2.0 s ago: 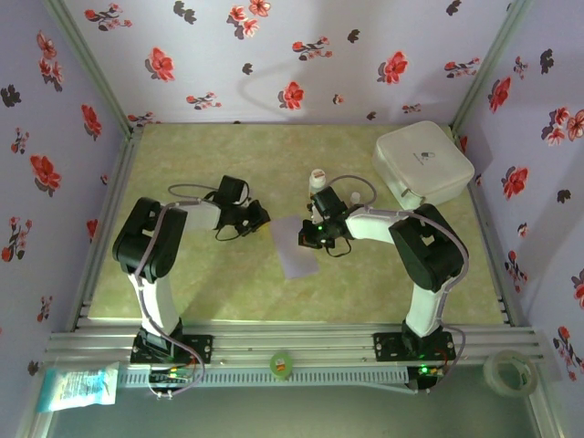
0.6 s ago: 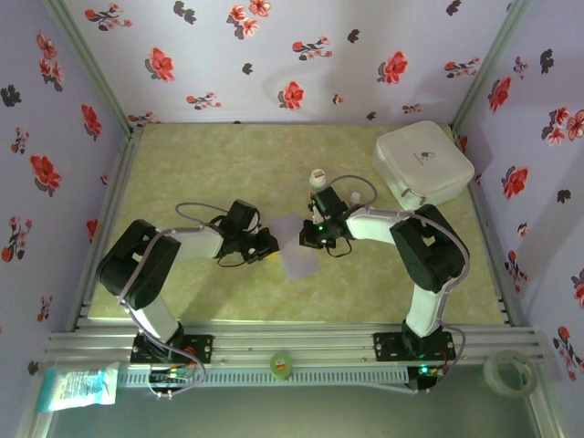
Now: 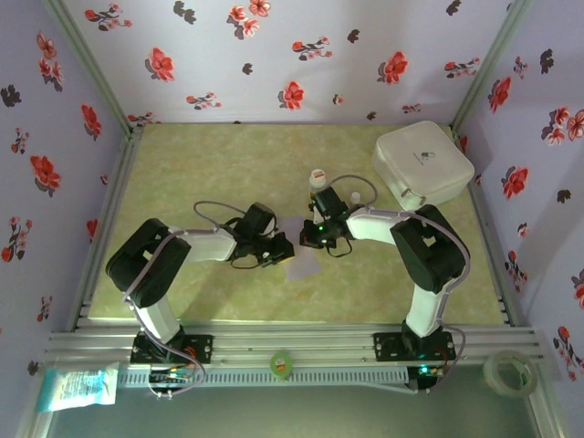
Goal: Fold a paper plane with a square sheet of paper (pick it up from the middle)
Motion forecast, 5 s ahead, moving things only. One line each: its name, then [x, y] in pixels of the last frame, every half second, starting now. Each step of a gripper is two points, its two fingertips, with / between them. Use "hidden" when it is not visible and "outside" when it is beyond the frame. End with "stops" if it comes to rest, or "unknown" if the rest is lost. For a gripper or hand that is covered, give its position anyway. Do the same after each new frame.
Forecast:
robot's left gripper: [293, 255]/[294, 255] [285, 257]/[289, 255] [284, 219]/[288, 217] [278, 226]/[282, 223] [278, 226]/[282, 223] [278, 226]/[281, 223] [278, 226]/[282, 224] [278, 226]/[282, 224] [279, 226]/[282, 224] [282, 224]/[286, 222] [276, 214]/[286, 210]
robot's right gripper: [304, 243]/[304, 243] [303, 242]/[304, 243] [321, 230]/[327, 233] [316, 248]/[324, 252] [317, 259]/[326, 265] [316, 265]/[324, 270] [313, 262]/[320, 267] [308, 255]/[317, 262] [306, 250]/[315, 256] [308, 248]/[311, 252] [307, 245]/[308, 245]

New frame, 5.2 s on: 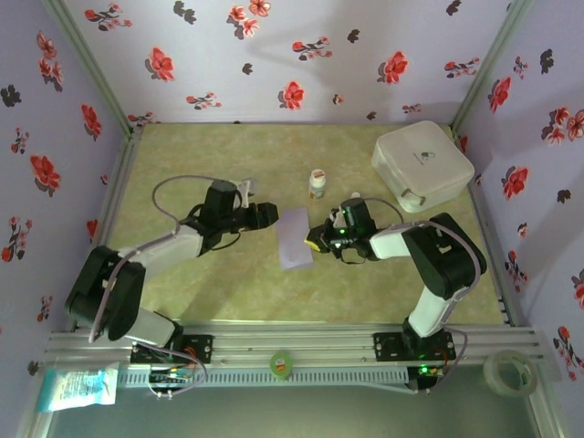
robot's left gripper: [268, 214]/[279, 212] [293, 241]/[303, 251] [289, 245]/[298, 256] [295, 251]/[303, 264] [300, 249]/[309, 264] [299, 251]/[308, 266] [299, 247]/[308, 259] [300, 250]/[305, 257] [301, 253]/[302, 255] stops
robot's right gripper: [305, 240]/[306, 241] [302, 240]/[304, 243] [304, 241]/[305, 242] [301, 238]/[303, 239] [300, 235]/[301, 236] [300, 234]/[301, 235] [300, 234]/[301, 235] [301, 233]/[302, 235] [301, 233]/[302, 235] [302, 233]/[306, 239] [323, 233]/[331, 240]

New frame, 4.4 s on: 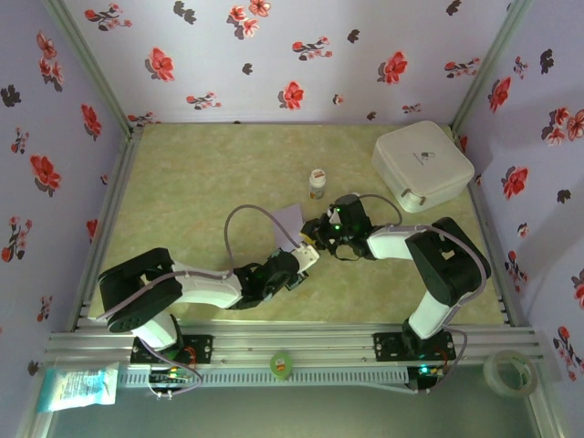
robot's left gripper: [303, 254]/[303, 254] [300, 251]/[300, 251] [303, 254]/[303, 254] [303, 254]/[303, 254] [299, 251]/[299, 251] [293, 249]/[293, 249] stops
robot's right gripper: [301, 232]/[303, 236] [320, 229]/[329, 237] [321, 252]/[321, 252] [312, 261]/[312, 261] [314, 264]/[314, 264] [315, 264]/[316, 264] [316, 264]/[316, 264] [313, 261]/[313, 261] [309, 265]/[309, 265] stops

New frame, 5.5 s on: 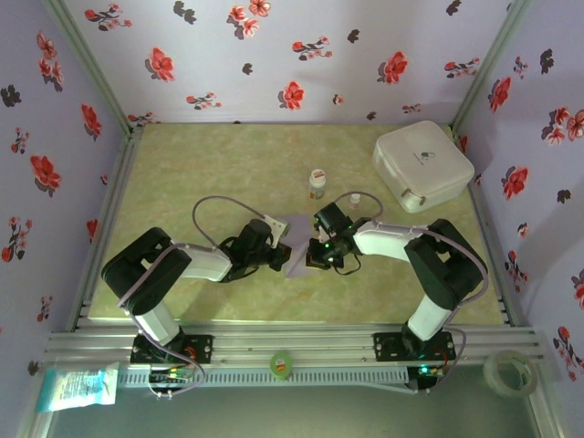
robot's right gripper: [309, 265]/[309, 265] [309, 265]/[309, 265] [309, 265]/[309, 265] [309, 261]/[309, 261] [301, 246]/[301, 246] [296, 248]/[296, 248] [300, 253]/[300, 253] [305, 242]/[305, 242] [312, 244]/[312, 244] [315, 242]/[315, 242] [311, 238]/[311, 238]

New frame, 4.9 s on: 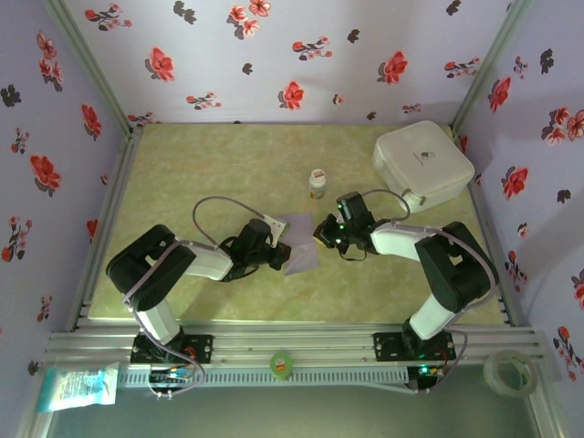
robot's left gripper: [290, 249]/[290, 249] [290, 249]/[290, 249] [290, 249]/[290, 249] [284, 243]/[291, 245] [299, 251]/[299, 251] [302, 263]/[302, 263] [300, 263]/[301, 262] [298, 267]/[298, 267] [296, 270]/[297, 270] [288, 274]/[288, 274] [299, 256]/[299, 256]
robot's right gripper: [315, 236]/[315, 236] [303, 248]/[303, 248] stops

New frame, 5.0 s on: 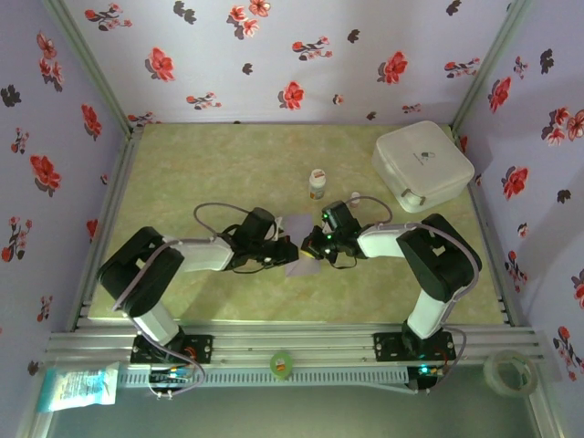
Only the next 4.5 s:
robot's left gripper: [299, 256]/[300, 256] [296, 263]/[296, 263] [296, 263]/[296, 263] [296, 263]/[296, 263] [296, 263]/[296, 263] [296, 263]/[296, 263] [304, 250]/[304, 250] [303, 259]/[303, 259] [287, 276]/[287, 276] [291, 257]/[291, 257]
robot's right gripper: [304, 249]/[304, 249] [303, 250]/[303, 250] [302, 245]/[302, 246] [307, 247]/[307, 248] [317, 237]/[317, 237] [311, 245]/[311, 245] stops

